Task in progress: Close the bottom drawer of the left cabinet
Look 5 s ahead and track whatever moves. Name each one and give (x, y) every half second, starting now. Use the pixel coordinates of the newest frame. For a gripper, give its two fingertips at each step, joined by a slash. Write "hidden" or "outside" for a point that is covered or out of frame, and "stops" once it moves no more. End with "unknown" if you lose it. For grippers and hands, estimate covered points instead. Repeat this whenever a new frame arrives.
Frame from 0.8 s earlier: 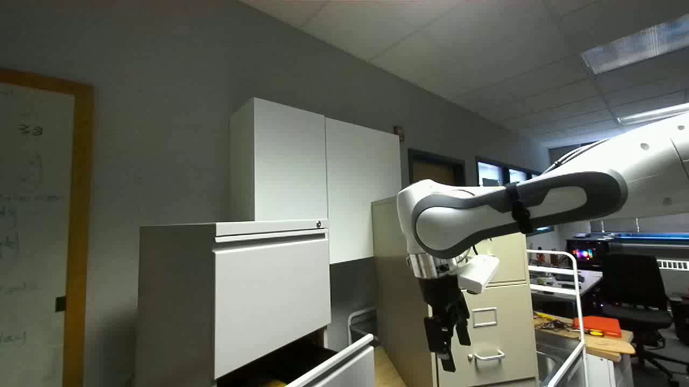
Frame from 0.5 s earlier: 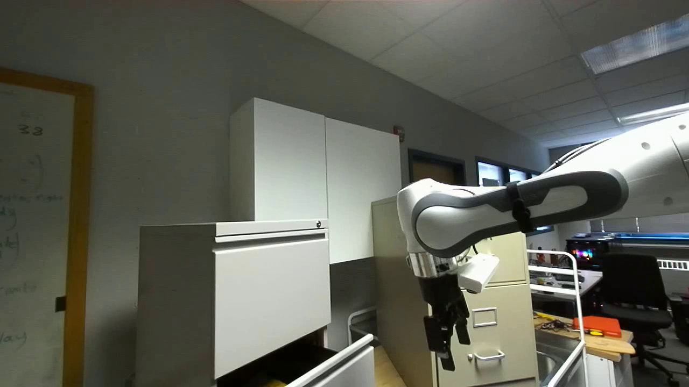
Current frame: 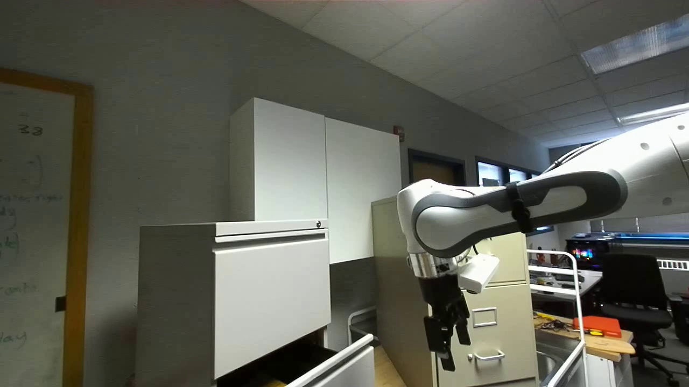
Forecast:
light gray cabinet drawer: (334, 369) (334, 369) (334, 369) (334, 369) (333, 369) (327, 368) (315, 367) (301, 366) (293, 365) stops
gripper: (466, 344)/(450, 367) (453, 352)/(435, 374) (425, 385)/outside outside outside outside (304, 374)/(303, 374) (286, 369)/(286, 369) (276, 366)/(276, 366) (275, 365)/(275, 365) (271, 364)/(270, 364)

